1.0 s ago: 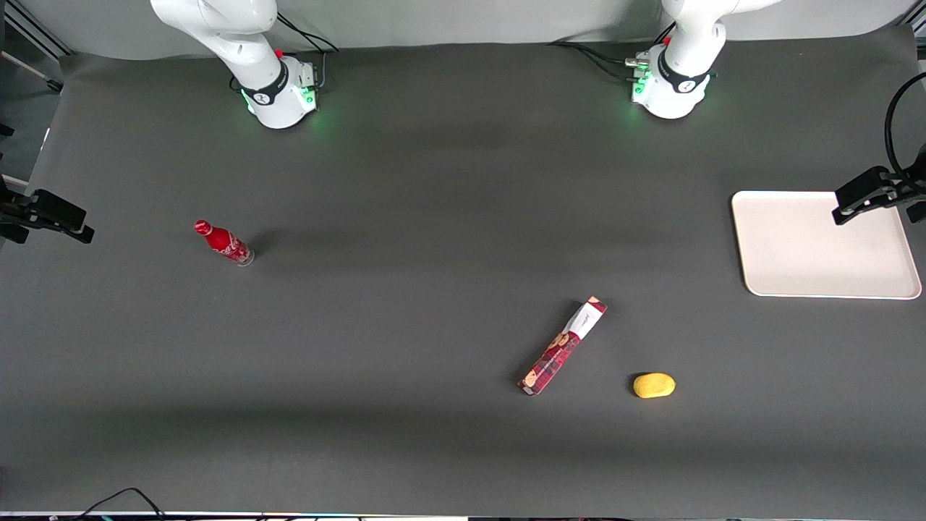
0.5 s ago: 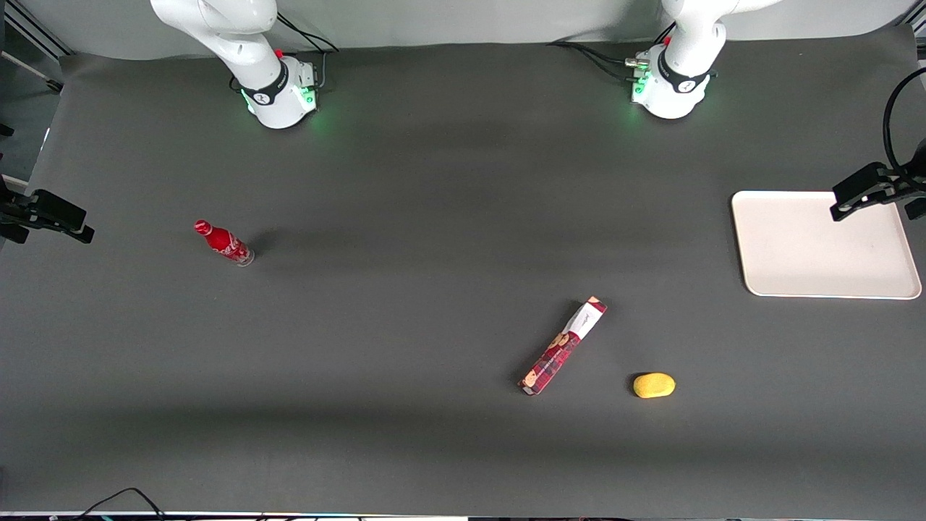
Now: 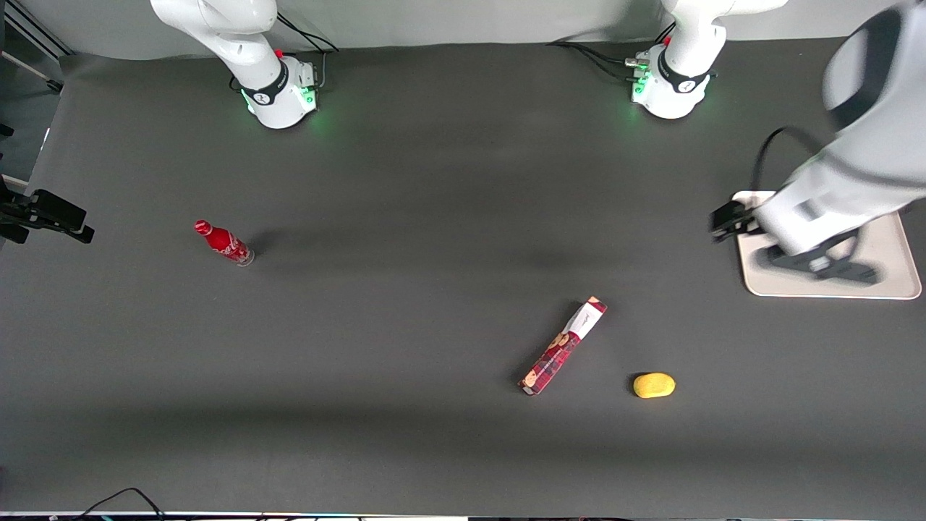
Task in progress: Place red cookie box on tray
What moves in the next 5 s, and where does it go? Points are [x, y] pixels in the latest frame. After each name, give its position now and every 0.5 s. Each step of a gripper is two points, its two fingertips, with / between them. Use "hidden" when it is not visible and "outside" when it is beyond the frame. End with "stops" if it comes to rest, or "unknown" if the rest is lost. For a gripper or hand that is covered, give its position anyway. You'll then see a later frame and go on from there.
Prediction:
red cookie box: [563, 346] [563, 346] [563, 346] [563, 346] [563, 346] [563, 346] [567, 352] [685, 326] [835, 290] hidden hidden
gripper: [716, 238]/[776, 249] [624, 283]/[671, 305] [565, 311]/[605, 335] [557, 327]/[593, 351] [547, 334]/[581, 357] [554, 343]/[577, 358] [559, 350]/[564, 353] [627, 354]/[633, 356] [791, 297]/[798, 297] outside outside

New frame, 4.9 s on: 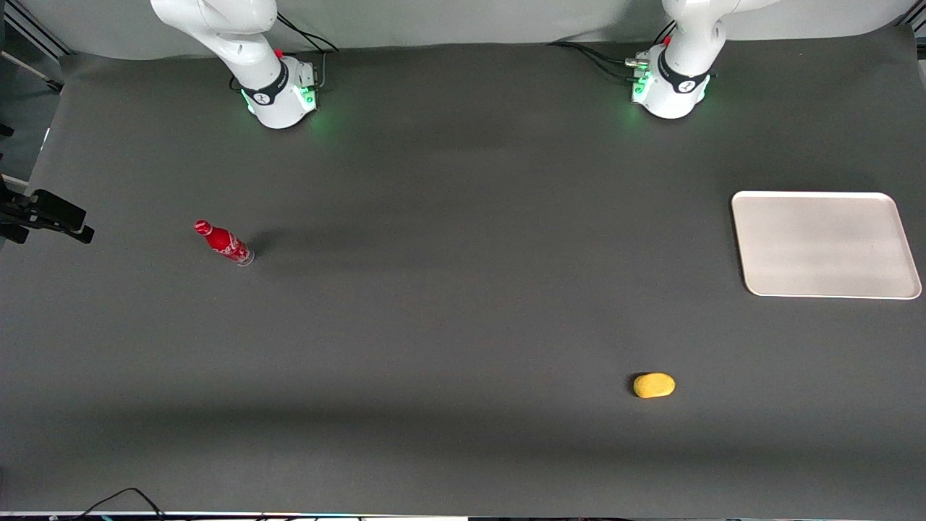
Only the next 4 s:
gripper: outside outside [909, 238]/[914, 238] [904, 238]/[908, 238] [896, 239]/[907, 239] [905, 246]/outside outside [884, 248]/outside [825, 237]/[893, 234]

